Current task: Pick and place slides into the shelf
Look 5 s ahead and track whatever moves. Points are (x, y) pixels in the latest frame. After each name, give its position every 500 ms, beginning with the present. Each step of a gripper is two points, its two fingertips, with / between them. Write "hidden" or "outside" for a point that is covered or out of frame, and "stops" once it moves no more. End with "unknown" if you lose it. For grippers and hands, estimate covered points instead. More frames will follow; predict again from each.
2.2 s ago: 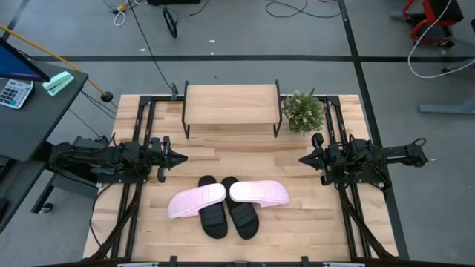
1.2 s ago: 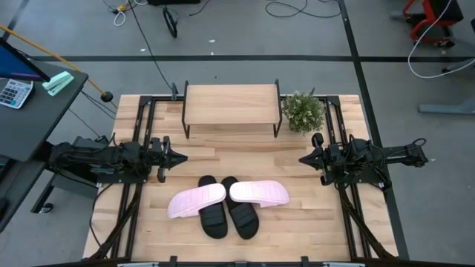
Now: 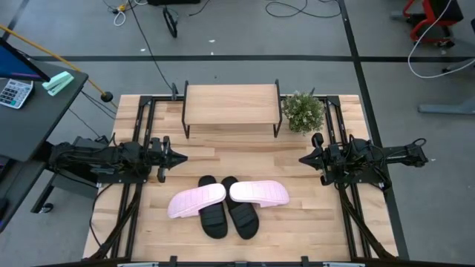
robot's left gripper: (188, 158)/(188, 159) (188, 158)/(188, 160) (188, 158)/(188, 160) (188, 158)/(188, 160) (188, 158)/(188, 159) (187, 154)/(187, 156) (180, 143)/(180, 143) (181, 135)/(182, 137) (187, 131)/(187, 133) (188, 137)/(188, 142) (188, 153)/(187, 161)
robot's right gripper: (299, 161)/(299, 160) (299, 161)/(299, 160) (299, 161)/(299, 160) (299, 161)/(299, 160) (299, 161)/(299, 160) (300, 157)/(300, 156) (302, 148)/(303, 147) (314, 135)/(315, 131) (288, 140)/(288, 134) (277, 153)/(276, 144) (280, 158)/(279, 149)

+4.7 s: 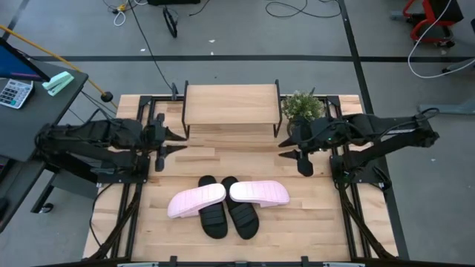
robot's left gripper: (187, 141)/(188, 147) (189, 160)/(187, 168) (185, 170)/(184, 177) (187, 179)/(187, 186) (190, 181)/(189, 188) (188, 186)/(188, 194) (189, 190)/(189, 197) stops
robot's right gripper: (278, 156)/(278, 148) (280, 158)/(280, 149) (277, 175)/(277, 166) (280, 190)/(279, 182) (278, 192)/(276, 183) (277, 199)/(276, 191) (275, 200)/(274, 192) (281, 205)/(280, 195) (284, 206)/(284, 193) (275, 203)/(276, 188) (272, 202)/(273, 187)

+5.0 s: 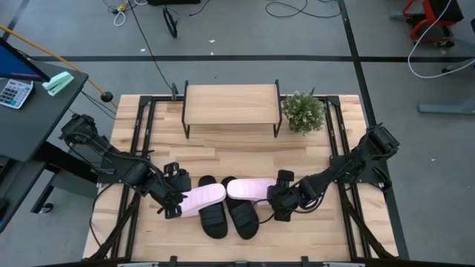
pink slide sandal: (256, 191) (255, 191) (258, 190) (262, 171) (265, 152) (269, 133) (264, 128) (257, 128) (248, 135) (238, 143) (232, 144)
robot's left gripper: (187, 191)/(187, 196) (187, 191)/(187, 196) (187, 191)/(187, 196) (187, 191)/(187, 196) (187, 190)/(187, 196) (194, 173)/(195, 179) (196, 166)/(197, 172) (197, 146)/(199, 150) (209, 157)/(210, 161) (209, 157)/(208, 163) (208, 164)/(206, 173)
robot's right gripper: (272, 202)/(273, 187) (272, 200)/(273, 193) (276, 196)/(277, 193) (279, 188)/(280, 186) (280, 167)/(280, 165) (289, 151)/(290, 149) (276, 153)/(276, 151) (264, 156)/(264, 154) (252, 166)/(252, 165) (254, 164)/(253, 163) (251, 158)/(251, 157)

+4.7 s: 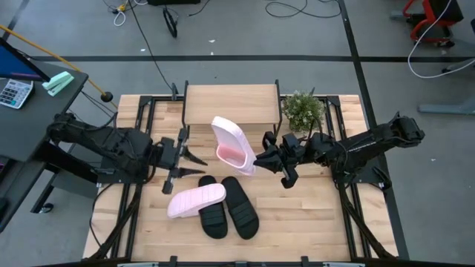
pink slide sandal: (234, 146) (231, 142) (228, 139) (227, 137) (225, 137) (223, 138) (204, 121) (197, 115) (198, 114) (198, 111) (197, 107)
robot's left gripper: (208, 165)/(206, 173) (213, 161)/(211, 172) (214, 145)/(215, 161) (224, 142)/(226, 156) (225, 142)/(226, 151) (222, 140)/(222, 141) (206, 129)/(206, 129) (195, 127)/(195, 128) (198, 123)/(198, 124) (195, 111)/(195, 111) (196, 113)/(196, 113)
robot's right gripper: (253, 161)/(253, 160) (250, 155)/(250, 154) (248, 152)/(248, 151) (247, 152)/(247, 151) (246, 152)/(246, 151) (246, 156)/(244, 150) (246, 159)/(244, 151) (246, 159)/(244, 151) (245, 160)/(243, 153) (245, 165)/(244, 157) (245, 165)/(244, 157)

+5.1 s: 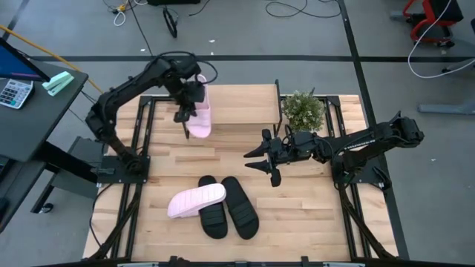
robot's left gripper: (196, 115)/(196, 116) (197, 116)/(196, 118) (198, 114)/(198, 116) (197, 113)/(197, 116) (197, 113)/(197, 117) (196, 110)/(195, 116) (198, 102)/(198, 109) (199, 110)/(199, 117) (197, 141)/(197, 147) (191, 165)/(191, 170) (183, 175)/(185, 179)
robot's right gripper: (245, 165)/(244, 157) (245, 166)/(244, 158) (245, 166)/(244, 158) (245, 166)/(244, 158) (245, 166)/(244, 158) (245, 166)/(244, 158) (245, 166)/(244, 158) (245, 165)/(244, 157) (246, 169)/(245, 161) (247, 176)/(245, 168) (230, 188)/(228, 179)

